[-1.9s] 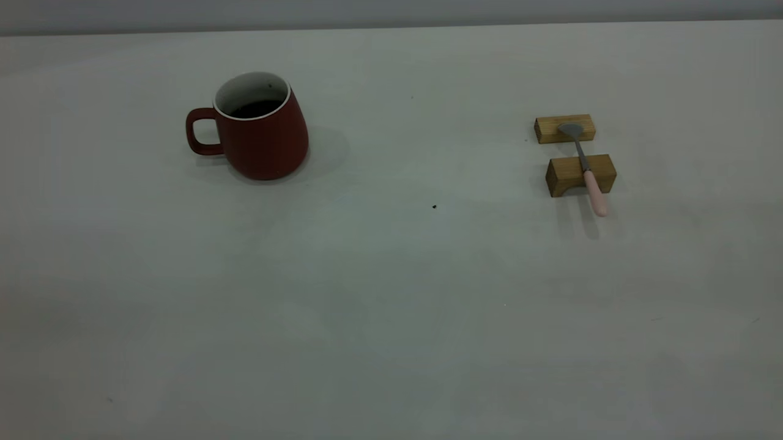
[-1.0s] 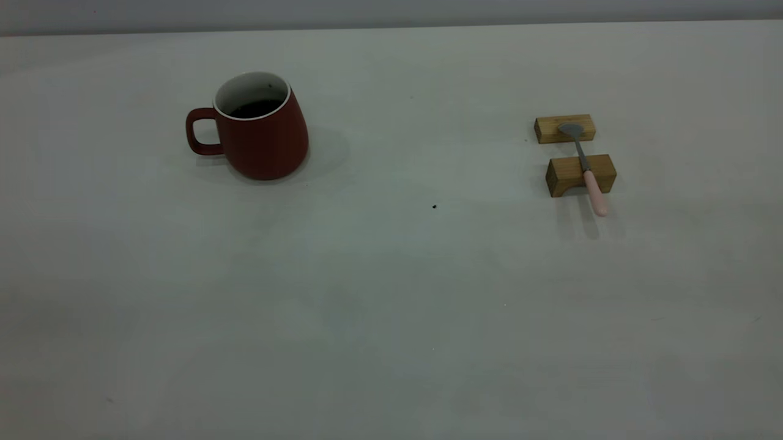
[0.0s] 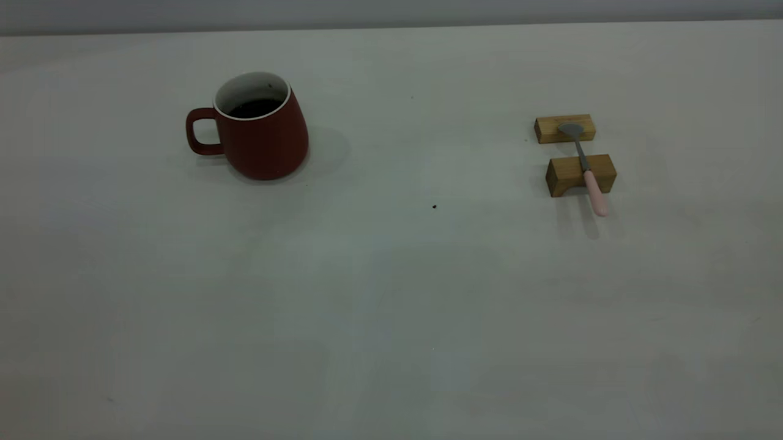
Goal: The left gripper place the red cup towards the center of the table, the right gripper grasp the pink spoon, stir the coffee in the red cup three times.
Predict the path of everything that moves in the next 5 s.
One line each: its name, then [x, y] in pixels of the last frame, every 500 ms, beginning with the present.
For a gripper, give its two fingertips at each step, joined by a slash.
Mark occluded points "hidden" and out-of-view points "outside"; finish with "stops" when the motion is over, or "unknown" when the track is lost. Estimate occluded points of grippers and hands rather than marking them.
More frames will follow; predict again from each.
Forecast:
red cup: [254, 126] [254, 126] [254, 126] [256, 126] [262, 124] [293, 120] [359, 118] [390, 119] stops
robot's left gripper: outside outside outside [136, 58]/[153, 72] [208, 100]/[213, 118] [242, 113]/[247, 133] [320, 118]/[325, 140] [332, 126]/[337, 148] [299, 91]/[306, 112] outside outside

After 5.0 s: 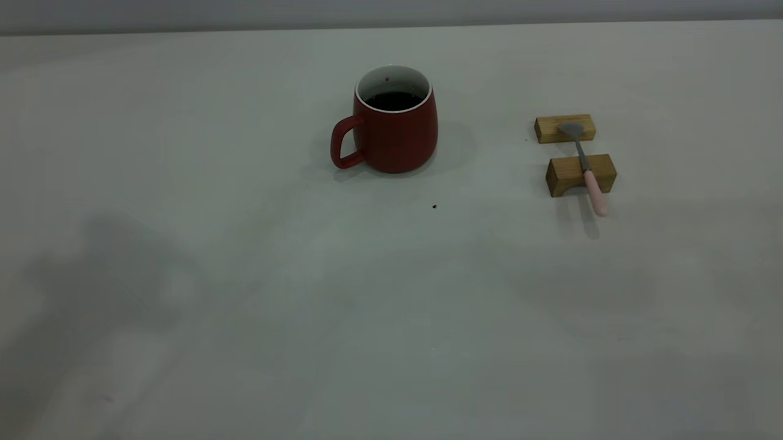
pink-handled spoon: [586, 169] [586, 169] [586, 169] [586, 169] [586, 169] [586, 169] [586, 169] [586, 169] [586, 169] [586, 169] [584, 148]
robot's right gripper: outside outside outside outside outside outside [582, 116]/[635, 124] [580, 159]/[634, 162] [567, 183]/[618, 186] [564, 205]/[611, 207] [582, 195]/[594, 195]

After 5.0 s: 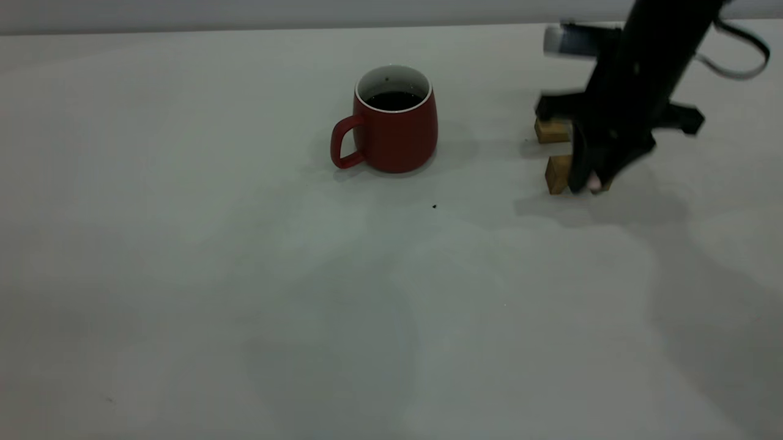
pink-handled spoon: [584, 147] [379, 59] [355, 27] [354, 19] [394, 61] [377, 64] [380, 82] [403, 77] [365, 84] [397, 67] [381, 86]
robot's right gripper: [579, 187]/[591, 187] [344, 73]/[355, 86] outside outside [353, 29]/[352, 39] [359, 8]/[357, 18] [335, 35]/[333, 45] [382, 39]/[381, 48] [335, 40]/[334, 51] [376, 18]/[375, 28] [381, 32]/[385, 73]

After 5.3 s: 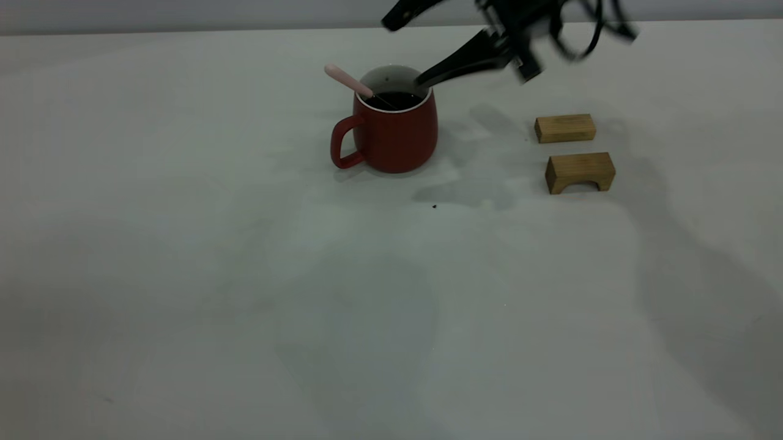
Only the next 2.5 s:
robot's right gripper: [393, 22]/[424, 79] outside outside outside outside outside

